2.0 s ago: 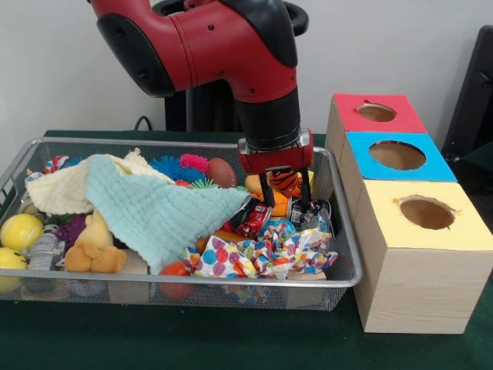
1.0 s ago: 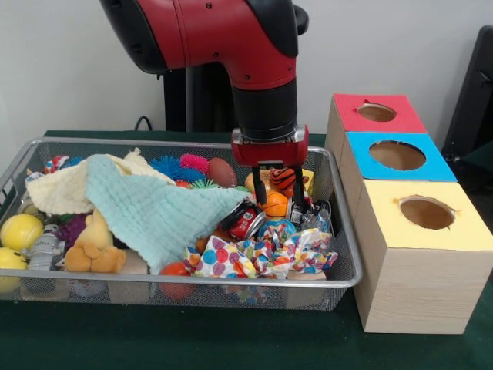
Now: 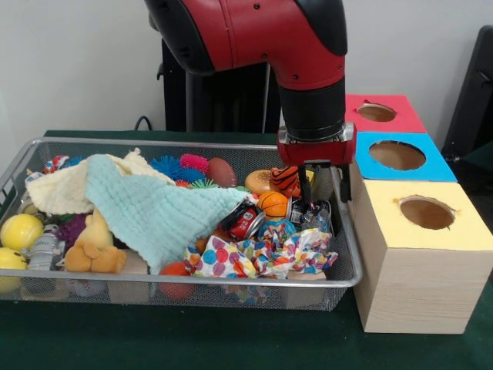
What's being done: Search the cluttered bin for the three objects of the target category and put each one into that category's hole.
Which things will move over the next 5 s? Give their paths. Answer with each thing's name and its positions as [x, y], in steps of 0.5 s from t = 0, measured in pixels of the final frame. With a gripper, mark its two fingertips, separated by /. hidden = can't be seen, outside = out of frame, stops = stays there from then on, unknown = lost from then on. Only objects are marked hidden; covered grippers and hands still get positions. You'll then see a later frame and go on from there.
gripper: [338, 199]/[310, 200] [323, 204]/[296, 203] [293, 206]/[267, 203] [282, 207]/[256, 202] [281, 207]/[255, 202] [280, 207]/[254, 202] [274, 205]/[247, 199] [299, 213]/[271, 209] [318, 225]/[290, 223] [328, 225]/[300, 222] [324, 225]/[296, 223]

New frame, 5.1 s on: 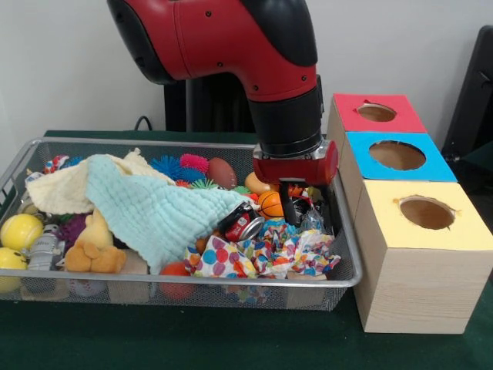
gripper: [322, 223]/[294, 222] [319, 213]/[292, 211] [311, 212]/[284, 210] [309, 214]/[281, 213] [308, 216]/[280, 214] [319, 216]/[291, 216] [327, 216]/[298, 216] [335, 220]/[307, 220] [334, 222]/[306, 222] [330, 226]/[302, 225] [321, 237]/[293, 236]

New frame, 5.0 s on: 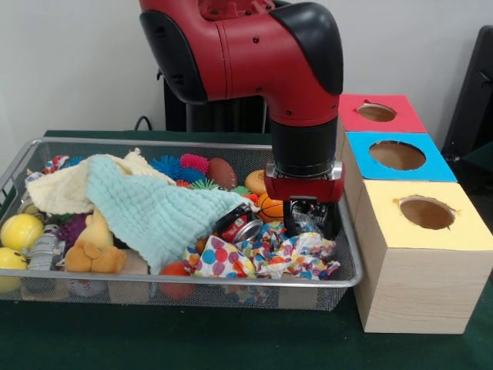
crushed clear plastic bottle: [308, 234] [310, 235] [307, 244] [307, 244] [299, 243] [274, 237] [252, 226] [238, 219] [228, 195] [229, 167] [240, 157]
crumpled paper with small dots: [291, 256] [290, 256] [278, 255] [278, 255] [268, 255] [247, 255] [238, 256] [242, 257] [246, 253] stops
crumpled paper with large dots: [220, 261] [219, 261] [203, 261] [203, 261] [193, 261] [173, 259] [165, 258] [168, 258] [175, 259] [180, 260] [181, 261]
crushed red soda can: [239, 225] [238, 225] [237, 226] [237, 226] [230, 225] [220, 224] [216, 224] [216, 224] [218, 224] stops
gripper: [321, 237]/[293, 236] [320, 238]/[292, 237] [310, 239]/[294, 238] [311, 239]/[294, 238] [304, 237]/[288, 236] [274, 230]/[257, 228] [254, 221]/[237, 219] [241, 207]/[228, 205] [221, 181]/[209, 179] [231, 151]/[220, 149] [244, 145]/[232, 143]

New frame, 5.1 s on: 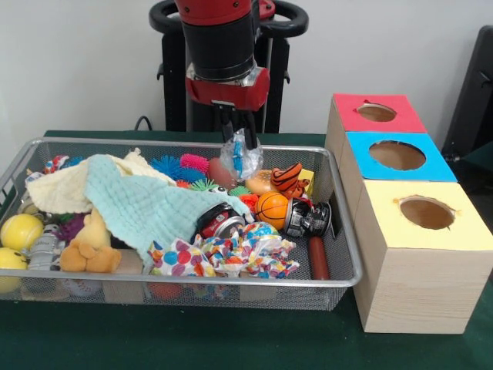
crushed clear plastic bottle: [241, 156] [247, 156] [255, 147] [270, 130] [286, 120] [301, 117] [308, 116] [314, 108] [328, 98] [350, 91] [357, 92]
gripper: [246, 145]/[235, 143] [251, 144]/[240, 142] [261, 130]/[249, 129] [275, 114]/[263, 112] [295, 105]/[284, 104] [307, 104]/[295, 103] [311, 103]/[299, 102] [319, 93]/[307, 92] [334, 81]/[323, 80] [358, 78]/[346, 78] [360, 81]/[348, 81]

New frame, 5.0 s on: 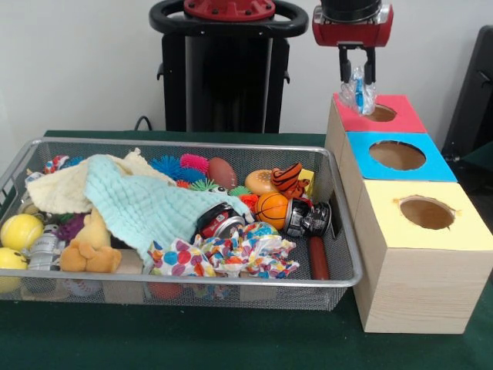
crushed clear plastic bottle: [357, 92] [355, 104] [358, 110] [359, 111] [360, 112] [362, 112] [363, 112] [364, 112] [366, 114] [373, 118] [381, 124]
gripper: [361, 80]/[349, 80] [358, 92]/[347, 91] [362, 98]/[350, 98] [362, 100]/[351, 99] [363, 100]/[351, 99] [365, 99]/[354, 99] [366, 99]/[355, 99] [367, 100]/[356, 99] [368, 100]/[357, 99] [376, 105]/[364, 105] [388, 110]/[375, 110]

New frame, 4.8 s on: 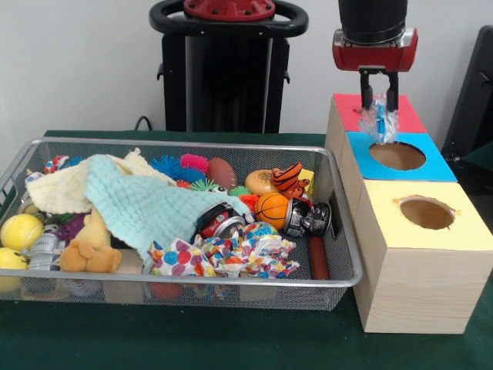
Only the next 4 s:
crushed clear plastic bottle: [379, 121] [385, 128] [389, 133] [392, 136] [397, 148] hidden hidden hidden hidden
gripper: [382, 107]/[369, 107] [391, 114]/[378, 114] [392, 121]/[379, 120] [396, 123]/[383, 122] [396, 124]/[376, 124] [396, 126]/[367, 124] [394, 126]/[364, 124] [388, 131]/[358, 129] [339, 137]/[309, 134]

